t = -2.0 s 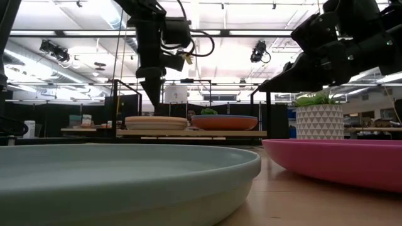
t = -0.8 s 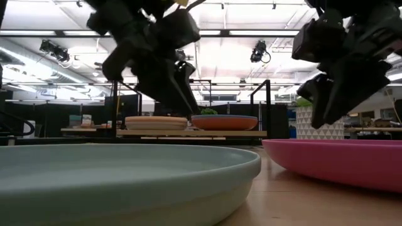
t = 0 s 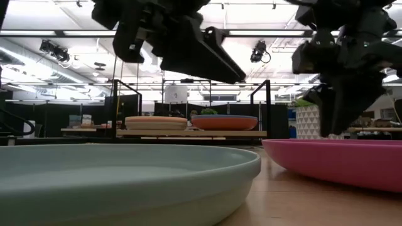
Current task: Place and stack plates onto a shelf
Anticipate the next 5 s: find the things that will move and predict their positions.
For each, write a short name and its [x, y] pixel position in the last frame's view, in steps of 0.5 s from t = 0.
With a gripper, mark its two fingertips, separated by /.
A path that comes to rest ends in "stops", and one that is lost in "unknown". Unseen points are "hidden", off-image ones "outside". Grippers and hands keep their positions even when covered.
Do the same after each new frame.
pink plate: [374, 163] [374, 163] [374, 163] [376, 163] [370, 158] [362, 154] [340, 137] [299, 104] [246, 99] [236, 105] [226, 111]
robot's left gripper: [243, 80]/[236, 81] [277, 99]/[265, 105] [281, 119]/[267, 130] [284, 127]/[269, 139] [278, 133]/[261, 145] [268, 150]/[260, 156] [267, 151]/[265, 153] [252, 106]/[252, 106] [213, 81]/[213, 81] [211, 87]/[211, 87] [212, 109]/[212, 109]
robot's right gripper: [336, 134]/[325, 137] [356, 97]/[345, 102] [344, 70]/[335, 77] [343, 75]/[334, 81] [339, 70]/[330, 77] [338, 69]/[329, 76] [337, 69]/[328, 76] [343, 67]/[333, 75] [342, 61]/[332, 68] [337, 57]/[327, 62] [334, 63]/[325, 67]

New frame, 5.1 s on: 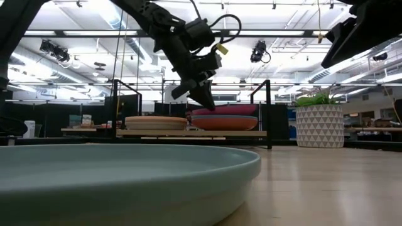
pale green plate: [100, 185] [100, 185] [100, 185] [100, 185] [94, 183] [87, 160] [153, 110] [154, 110] [155, 109] [155, 110] [156, 115]
robot's left gripper: [214, 109]/[214, 109] [217, 99]/[215, 101] [197, 98]/[195, 95] [158, 114]/[155, 108] [122, 162]/[117, 165] [132, 135]/[132, 135] [167, 99]/[167, 99] [168, 80]/[168, 80] [164, 95]/[164, 95] [162, 101]/[161, 102] [179, 97]/[177, 96]
robot's right gripper: [334, 63]/[325, 67] [334, 62]/[325, 67] [331, 61]/[321, 64] [321, 59]/[310, 61] [308, 55]/[298, 57] [302, 60]/[292, 63] [313, 89]/[303, 92] [289, 78]/[284, 82] [278, 77]/[276, 81] [275, 83]/[274, 87] [278, 90]/[277, 93]

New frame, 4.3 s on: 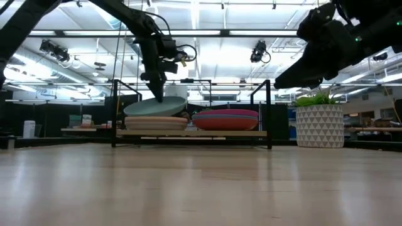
pale green plate: [155, 109] [155, 113] [156, 118] stops
dark green plate: hidden hidden hidden hidden hidden hidden hidden [397, 98] [339, 88] [321, 83] [305, 85]
robot's left gripper: [161, 101]/[161, 102] [166, 100]/[165, 101] [200, 89]/[196, 87] [189, 119]/[184, 117] [199, 136]/[192, 136] [221, 115]/[217, 115] [229, 106]/[224, 107] [245, 84]/[234, 101] [256, 68]/[244, 90] [259, 68]/[245, 91] [251, 83]/[246, 92]
robot's right gripper: [275, 81]/[274, 86] [275, 86]/[275, 89] [295, 114]/[290, 115] [339, 122]/[326, 123] outside outside outside [384, 114]/[383, 115] [337, 112]/[337, 112] [316, 109]/[316, 110] [293, 109]/[294, 110]

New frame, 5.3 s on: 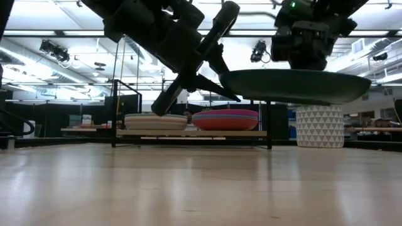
dark green plate: [295, 87] [269, 89] [243, 91] [226, 97] [226, 108] [226, 113] stops
robot's left gripper: [244, 94]/[241, 97] [225, 62]/[223, 65] [206, 87]/[205, 88] [215, 97]/[212, 103] [219, 87]/[217, 93] [217, 90]/[214, 93] [204, 71]/[200, 66] [170, 45]/[165, 39] [132, 48]/[127, 43] [112, 46]/[108, 42] [108, 35]/[105, 31]
robot's right gripper: [286, 95]/[287, 99] [286, 54]/[287, 61] [293, 47]/[293, 55] [297, 50]/[297, 58] [301, 48]/[300, 57] [301, 49]/[300, 56] [301, 51]/[297, 57] [303, 39]/[299, 46] [316, 41]/[311, 48] [319, 50]/[313, 57] [318, 43]/[313, 53]

